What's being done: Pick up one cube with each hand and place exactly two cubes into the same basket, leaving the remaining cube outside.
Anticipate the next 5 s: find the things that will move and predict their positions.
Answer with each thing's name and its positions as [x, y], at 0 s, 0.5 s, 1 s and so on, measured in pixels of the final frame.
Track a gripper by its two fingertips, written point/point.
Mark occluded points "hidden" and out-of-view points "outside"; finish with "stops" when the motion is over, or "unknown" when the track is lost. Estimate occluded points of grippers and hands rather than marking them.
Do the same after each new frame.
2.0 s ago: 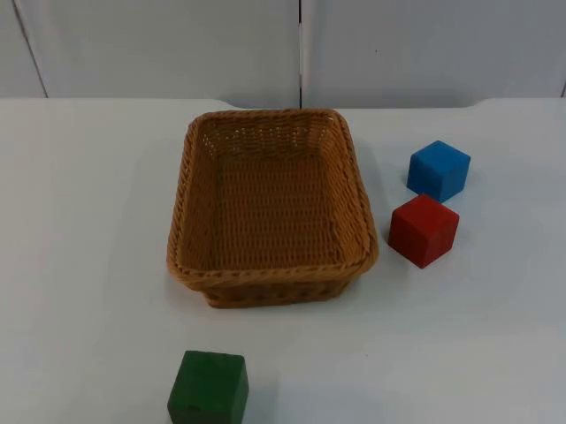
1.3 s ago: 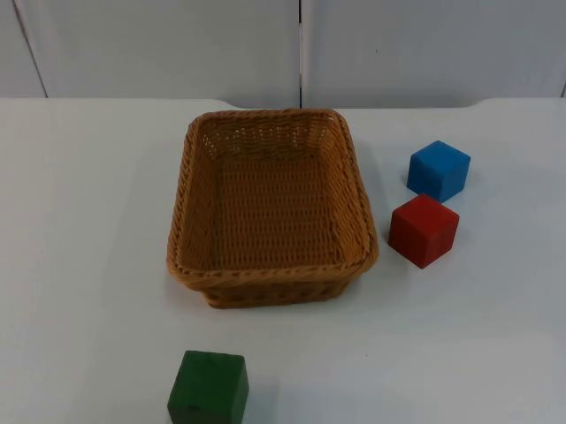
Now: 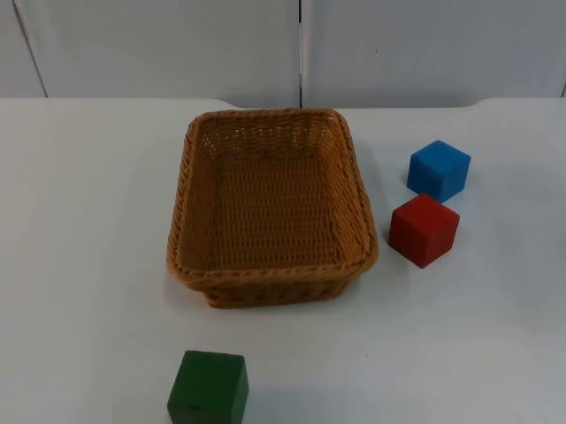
green cube: [208, 392] [208, 392] [208, 392] [208, 392] [208, 392] [208, 392] [208, 392] [208, 392] [208, 394] [184, 397] [181, 330]
red cube: [424, 231] [424, 231] [424, 231] [424, 231] [424, 231] [424, 231] [424, 231] [424, 231] [424, 231] [435, 224] [466, 116]
robot's left gripper: outside outside outside outside/[55, 209] [83, 271]/[178, 300] [136, 325]/[230, 350] [146, 350]/[236, 374] [150, 372]/[237, 396] [151, 387]/[236, 412] [169, 394]/[214, 407] [167, 348]/[216, 361]
robot's right gripper: outside outside outside [465, 85]/[530, 63] [431, 145]/[491, 122] [416, 185]/[471, 161] [407, 215]/[458, 188] [397, 240]/[445, 212] [396, 239]/[441, 214] [406, 235]/[432, 221] [431, 131]/[460, 114]

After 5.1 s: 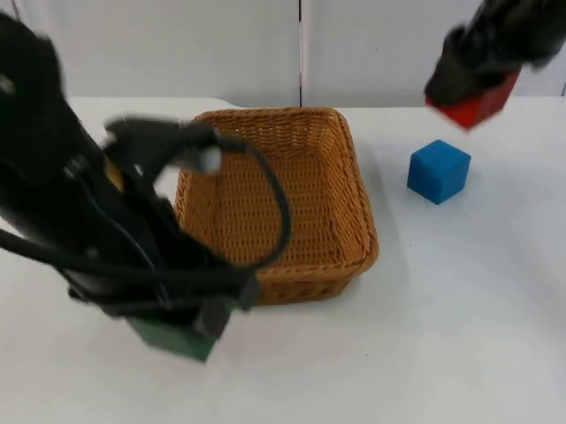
green cube: [181, 314] [157, 224] [153, 174] [185, 175] [221, 191] [251, 204] [257, 219] [253, 222] stops
red cube: [473, 89] [491, 27] [494, 2] [447, 7] [386, 38] [330, 85] [301, 142] [300, 164] [297, 168] [293, 173] [291, 176]
robot's left gripper: [164, 311]/[214, 324] [127, 188]/[182, 199] [129, 169]/[184, 180] [164, 168]/[216, 179] [222, 144]/[269, 157] [254, 190]/[294, 208] [239, 219]/[273, 237] [239, 222]/[273, 240] [239, 222]/[273, 240] [234, 197]/[285, 223] [215, 81]/[276, 107]
robot's right gripper: [441, 86]/[471, 69] outside outside outside [350, 26]/[381, 15] [296, 56]/[325, 47] [274, 145]/[301, 135] [273, 161]/[299, 151] [272, 159]/[299, 150] [265, 142]/[302, 130] outside

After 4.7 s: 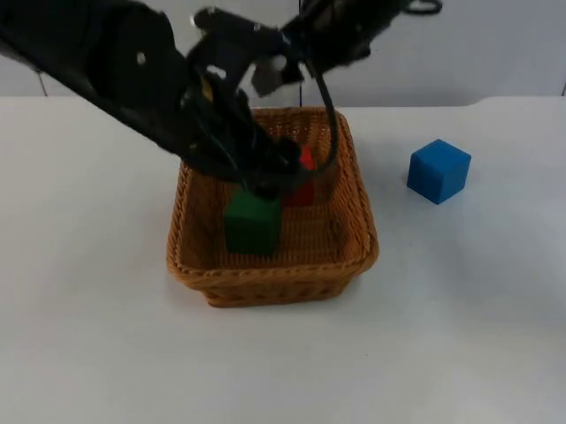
robot's left gripper: [232, 162]/[286, 188] [195, 19]/[262, 46] outside outside outside outside/[31, 2] outside outside outside outside outside
robot's right gripper: [264, 87]/[303, 75] outside outside outside outside outside [474, 61]/[527, 43] outside outside outside outside

